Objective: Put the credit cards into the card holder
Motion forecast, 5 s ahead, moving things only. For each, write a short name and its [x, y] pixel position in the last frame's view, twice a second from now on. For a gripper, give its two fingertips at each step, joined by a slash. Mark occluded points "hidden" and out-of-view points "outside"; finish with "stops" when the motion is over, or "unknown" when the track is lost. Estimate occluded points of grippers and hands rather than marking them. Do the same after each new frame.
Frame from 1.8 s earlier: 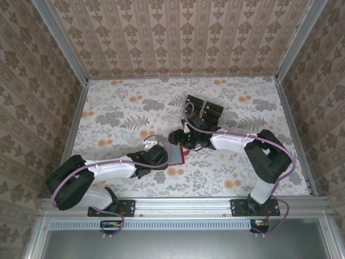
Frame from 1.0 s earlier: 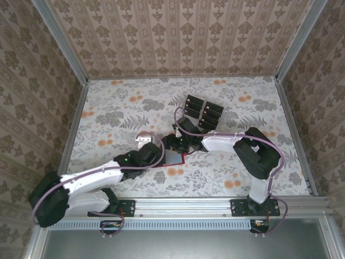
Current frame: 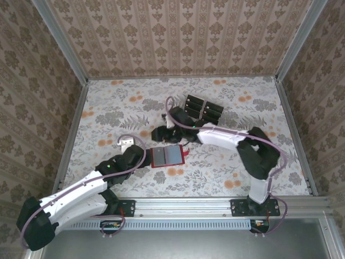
black credit card: hidden [207, 126] [206, 126] [202, 126] [200, 126] [197, 127] [192, 128] [181, 139] [175, 144] [173, 145] [171, 148]
robot's left gripper: [127, 156]/[146, 152] [127, 151]/[146, 146] [129, 151]/[148, 147] [130, 152]/[149, 147] [131, 151]/[149, 147] [132, 152]/[150, 147] [132, 152]/[151, 148] [136, 155]/[155, 153] [139, 157]/[158, 157] [136, 157]/[155, 156] [135, 159]/[154, 158]
robot's right gripper: [152, 138]/[160, 139] [193, 118]/[201, 116] [204, 124]/[210, 121] [206, 126]/[210, 124] [206, 126]/[208, 125] [203, 125]/[203, 125] [198, 118]/[198, 118] [182, 137]/[182, 137] [177, 144]/[177, 144] [176, 146]/[176, 146] [174, 148]/[174, 148]

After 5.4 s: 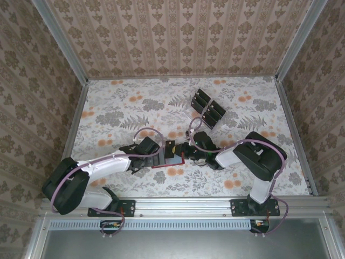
black credit card: [170, 149] [169, 152] [168, 154] [167, 155] [165, 156] [163, 156] [162, 156] [162, 156] [160, 156] stops
robot's left gripper: [135, 159]/[153, 158] [135, 159]/[154, 158] [135, 159]/[154, 158] [135, 159]/[154, 158] [135, 159]/[154, 158] [136, 159]/[154, 158] [132, 156]/[151, 153] [129, 161]/[147, 158] [129, 161]/[148, 159] [129, 161]/[148, 158] [128, 158]/[147, 154]
robot's right gripper: [173, 150]/[173, 150] [173, 153]/[173, 153] [172, 155]/[172, 155] [172, 157]/[172, 157] [169, 157]/[169, 157] [163, 155]/[167, 157] [165, 149]/[170, 150] [166, 153]/[170, 154] [165, 155]/[167, 155] [160, 154]/[162, 154] [159, 150]/[164, 151]

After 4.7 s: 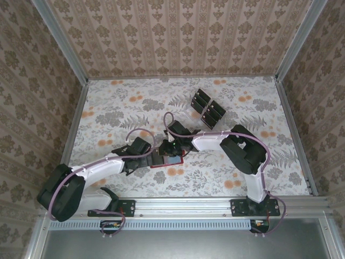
robot's left gripper: [129, 161]/[148, 158] [127, 158]/[145, 153] [126, 159]/[145, 155] [127, 160]/[145, 155] [125, 161]/[144, 157] [125, 161]/[144, 157] [125, 161]/[144, 157] [125, 161]/[144, 157] [125, 161]/[144, 157] [125, 159]/[143, 155] [124, 157]/[142, 153]
robot's right gripper: [160, 154]/[162, 154] [159, 150]/[165, 151] [160, 153]/[166, 154] [158, 155]/[164, 156] [158, 155]/[164, 156] [159, 155]/[163, 155] [158, 155]/[163, 155] [156, 155]/[161, 155] [155, 154]/[159, 154] [159, 144]/[167, 144] [163, 147]/[171, 145]

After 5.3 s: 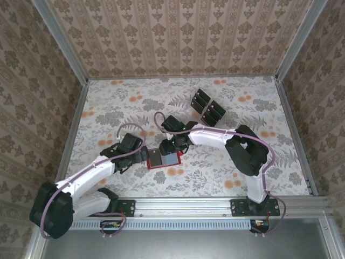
robot's left gripper: [125, 158]/[143, 153] [125, 158]/[144, 153] [128, 157]/[147, 152] [139, 162]/[157, 161] [146, 157]/[165, 157] [146, 157]/[165, 157] [144, 160]/[163, 160] [144, 160]/[162, 160] [144, 160]/[162, 159] stops
robot's right gripper: [164, 152]/[172, 149] [163, 153]/[171, 151] [157, 153]/[165, 152] [156, 152]/[165, 152] [156, 152]/[164, 152] [156, 152]/[164, 152] [157, 152]/[165, 152] [161, 148]/[169, 149] [162, 151]/[170, 151] [160, 150]/[167, 152] [159, 150]/[167, 152]

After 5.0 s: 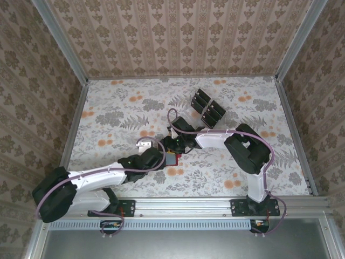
red card holder: [161, 156] [161, 156] [160, 156] [158, 155] [154, 153] [152, 152] stops
robot's left gripper: [142, 158]/[161, 157] [141, 161]/[159, 160] [140, 161]/[159, 160] [139, 160]/[158, 158] [136, 158]/[155, 156] [135, 155]/[153, 155] [134, 156]/[152, 156] [131, 157]/[150, 156] stops
robot's right gripper: [159, 150]/[167, 152] [160, 151]/[168, 153] [161, 151]/[169, 154] [158, 149]/[165, 152] [155, 147]/[162, 150] [153, 146]/[160, 149] [153, 146]/[160, 149] [156, 146]/[163, 149] [156, 143]/[164, 145] stops

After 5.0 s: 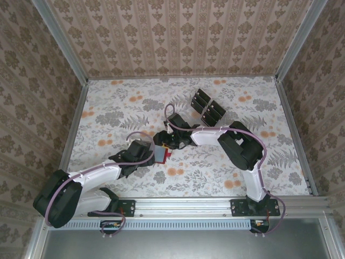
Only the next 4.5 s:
red card holder: [150, 151] [150, 151] [151, 151] [151, 151] [150, 151] [151, 152] [159, 155] [165, 156] stops
robot's left gripper: [131, 157]/[149, 155] [131, 155]/[149, 153] [127, 151]/[145, 147] [126, 152]/[144, 147] [125, 153]/[143, 148] [124, 154]/[142, 150] [124, 150]/[143, 145] [125, 151]/[144, 146] [125, 147]/[144, 143] [125, 146]/[144, 142]
robot's right gripper: [154, 143]/[161, 146] [152, 145]/[159, 147] [138, 138]/[146, 140] [135, 141]/[143, 143] [141, 143]/[148, 144] [145, 148]/[153, 148] [158, 157]/[166, 156] [165, 137]/[174, 136] [193, 102]/[204, 102] [201, 116]/[210, 113]

